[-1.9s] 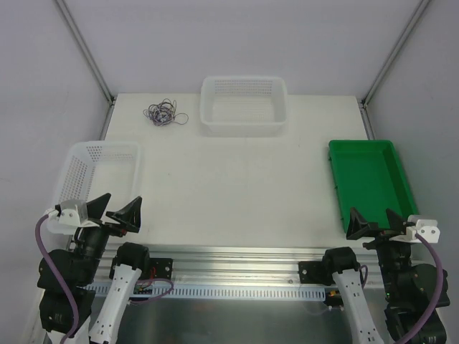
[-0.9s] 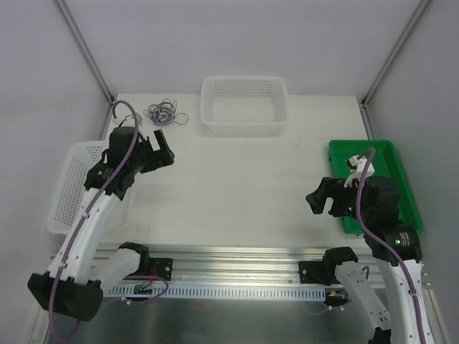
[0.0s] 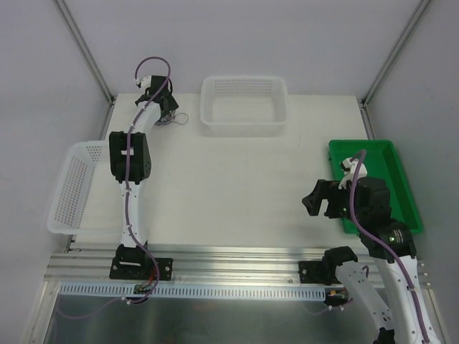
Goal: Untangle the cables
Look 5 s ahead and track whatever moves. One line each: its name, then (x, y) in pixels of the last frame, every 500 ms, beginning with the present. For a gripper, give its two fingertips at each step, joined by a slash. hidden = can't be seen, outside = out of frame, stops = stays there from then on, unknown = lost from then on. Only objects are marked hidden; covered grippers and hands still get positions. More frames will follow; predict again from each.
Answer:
tangled purple cable bundle: (163, 113) (165, 126) (207, 178) (220, 204) (224, 209) (224, 209) (218, 203) (205, 196) (201, 201) (205, 209) (204, 211)
thin brown cable: (165, 114) (166, 127) (208, 178) (222, 204) (225, 207) (228, 205) (236, 198) (248, 191) (236, 196) (232, 200) (233, 201)
thin brown cable: (162, 113) (164, 126) (206, 178) (220, 204) (223, 209) (223, 209) (217, 203) (205, 196) (201, 201) (205, 209) (204, 211)
thin white cable: (162, 114) (165, 127) (207, 178) (220, 205) (224, 210) (224, 209) (218, 204) (207, 199) (203, 204) (206, 210) (206, 212)
robot's left gripper: (153, 119)/(170, 109) (167, 130)/(168, 129) (204, 179)/(205, 179) (223, 209)/(224, 209) (222, 217)/(223, 217) (220, 216)/(221, 216) (206, 207)/(207, 207) (183, 194)/(185, 194) (186, 193)/(187, 193) (196, 209)/(197, 209) (197, 210)/(198, 210)
robot's right gripper: (304, 200)/(328, 199) (300, 202)/(323, 199) (294, 198)/(314, 196) (260, 205)/(281, 204) (233, 197)/(248, 197) (232, 199)/(234, 199) (273, 177)/(273, 177) (294, 183)/(294, 183) (287, 188)/(299, 188) (239, 199)/(253, 192) (212, 201)/(220, 195)

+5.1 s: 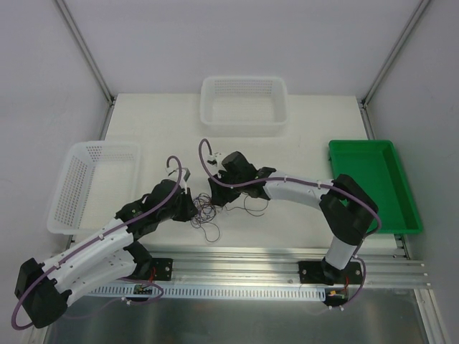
thin brown cable: (233, 201) (235, 201) (269, 174) (280, 187) (266, 196) (250, 203) (253, 196) (259, 186) (287, 172) (287, 188) (289, 203)
robot's left gripper: (197, 210)/(198, 210) (193, 212)/(194, 212) (191, 213)/(191, 213) (189, 210)/(190, 210) (191, 202)/(192, 202) (192, 207)/(193, 207) (192, 207)/(193, 207) (190, 206)/(191, 206) (189, 208)/(190, 208) (196, 196)/(201, 196) (194, 187)/(218, 190)
robot's right gripper: (212, 202)/(219, 198) (220, 191)/(220, 191) (296, 147)/(296, 147) (310, 158)/(310, 158) (278, 196)/(292, 192) (230, 191)/(241, 180) (225, 204)/(231, 198) (236, 182)/(236, 182) (292, 137)/(292, 137) (281, 177)/(281, 177) (283, 201)/(295, 201)

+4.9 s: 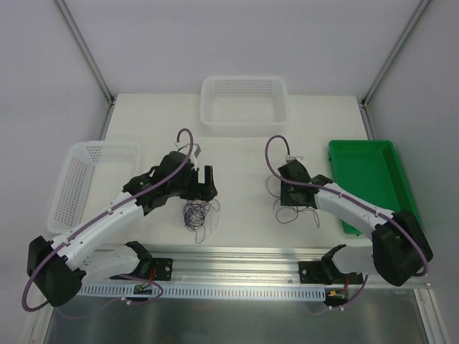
tangled purple cable bundle: (197, 214) (197, 213) (197, 213) (197, 213) (197, 213) (197, 213) (197, 213) (197, 213) (200, 213) (206, 212) (223, 209)
thin brown cable: (289, 203) (289, 201) (287, 206) (263, 158) (254, 106) (246, 100) (237, 113) stops
thin brown cable: (199, 214) (199, 212) (199, 212) (199, 212) (199, 212) (199, 212) (199, 212) (199, 212) (201, 212) (207, 212) (223, 209)
thin white cable: (201, 216) (201, 216) (201, 216) (201, 216) (201, 216) (201, 216) (201, 216) (201, 216) (203, 216) (207, 215) (221, 213)
robot's left gripper: (193, 189)/(217, 192) (185, 174)/(209, 178) (168, 175)/(194, 179) (160, 173)/(187, 176) (156, 173)/(183, 175) (158, 176)/(185, 178) (168, 180)/(193, 183) (179, 211)/(199, 210) (198, 224)/(199, 224) (206, 219)/(206, 219) (197, 208)/(213, 205)
robot's right gripper: (284, 201)/(293, 201) (281, 207)/(298, 208) (288, 207)/(288, 207) (266, 162)/(266, 162) (259, 102)/(259, 102) (244, 95)/(263, 95) (238, 114)/(258, 113) (228, 207)/(247, 200) (213, 208)/(230, 200) (208, 214)/(217, 210) (228, 208)/(228, 208)

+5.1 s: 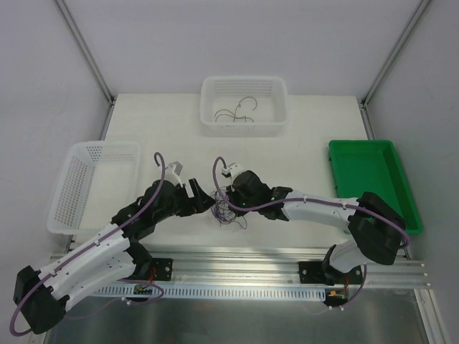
tangled purple cable bundle: (225, 209) (230, 210) (231, 211) (232, 210) (237, 197) (241, 187) (227, 207) (223, 212) (224, 212) stops
thin brown cable: (226, 209) (231, 210) (232, 211) (232, 210) (234, 198) (233, 188) (222, 207) (219, 211) (220, 212) (221, 212) (224, 211)
thin white cable: (223, 212) (228, 214) (229, 214) (230, 213) (236, 201) (239, 192) (226, 210) (223, 214) stops
robot's left gripper: (197, 203)/(214, 200) (208, 197)/(221, 195) (217, 199)/(227, 197) (225, 194)/(227, 194) (197, 179)/(198, 178) (185, 177)/(186, 176) (199, 197)/(200, 197) (202, 199)/(203, 199) (202, 200)/(203, 200) (193, 204)/(208, 201) (201, 206)/(210, 207)
robot's right gripper: (230, 207)/(230, 207) (236, 208)/(236, 208) (236, 207)/(236, 207) (236, 208)/(236, 208) (261, 196)/(261, 196) (280, 184)/(281, 184) (249, 208)/(263, 201) (206, 218)/(215, 210) (198, 214)/(199, 214) (206, 211)/(206, 211) (208, 204)/(208, 204)

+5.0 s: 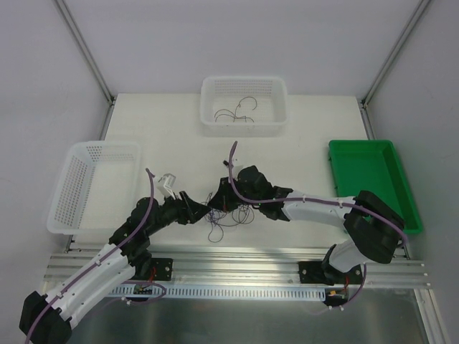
tangled purple cable bundle: (227, 212) (227, 212) (227, 211) (230, 209) (252, 195) (260, 196) (265, 207) stops
thin brown cable: (224, 211) (224, 211) (223, 210) (222, 206) (220, 184) (191, 162) (180, 164) (186, 178) (223, 123) (219, 78) (232, 109)
thin white cable: (227, 214) (227, 214) (226, 214) (229, 213) (246, 207) (250, 210) (251, 216) stops
robot's left gripper: (201, 206)/(210, 207) (207, 204)/(210, 205) (207, 203)/(208, 204) (205, 204)/(205, 205) (177, 170)/(178, 170) (126, 130)/(127, 130) (179, 155)/(180, 155) (191, 162)/(192, 162) (212, 75)/(213, 75) (231, 38)/(231, 38) (222, 87)/(242, 88)
robot's right gripper: (208, 204)/(208, 204) (204, 201)/(204, 201) (206, 199)/(206, 199) (224, 197)/(224, 197) (286, 182)/(286, 182) (305, 193)/(305, 193) (277, 195)/(290, 194) (262, 198)/(281, 194) (270, 202)/(293, 195) (281, 206)/(304, 199) (281, 211)/(304, 205)

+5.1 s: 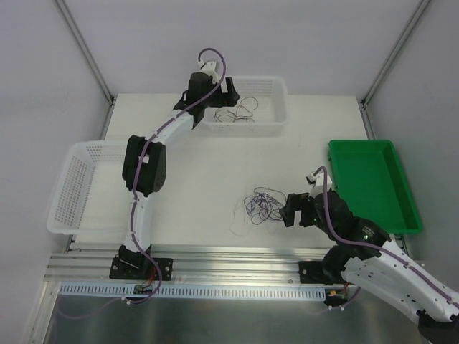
tangled purple cable bundle: (265, 206) (265, 206) (265, 206) (265, 206) (266, 205) (272, 179) (277, 188) (281, 200) (288, 201) (288, 205) (288, 206)
thin white cable: (251, 216) (251, 216) (251, 216) (251, 216) (251, 215) (251, 176) (247, 179) (250, 191) (260, 193) stops
robot's left gripper: (220, 95)/(240, 95) (228, 149)/(247, 154) (224, 201)/(244, 207) (231, 204)/(244, 208) (231, 201)/(231, 201) (182, 155)/(183, 155) (165, 148)/(165, 148) (131, 125)/(132, 124) (172, 151)/(173, 151) stops
robot's right gripper: (281, 211)/(304, 205) (277, 212)/(299, 207) (268, 205)/(285, 200) (260, 204)/(275, 198) (266, 200)/(269, 199) (290, 159)/(290, 159) (292, 186)/(292, 186) (304, 181)/(304, 181) (280, 198)/(296, 197) (243, 191)/(258, 183) (239, 196)/(239, 196)

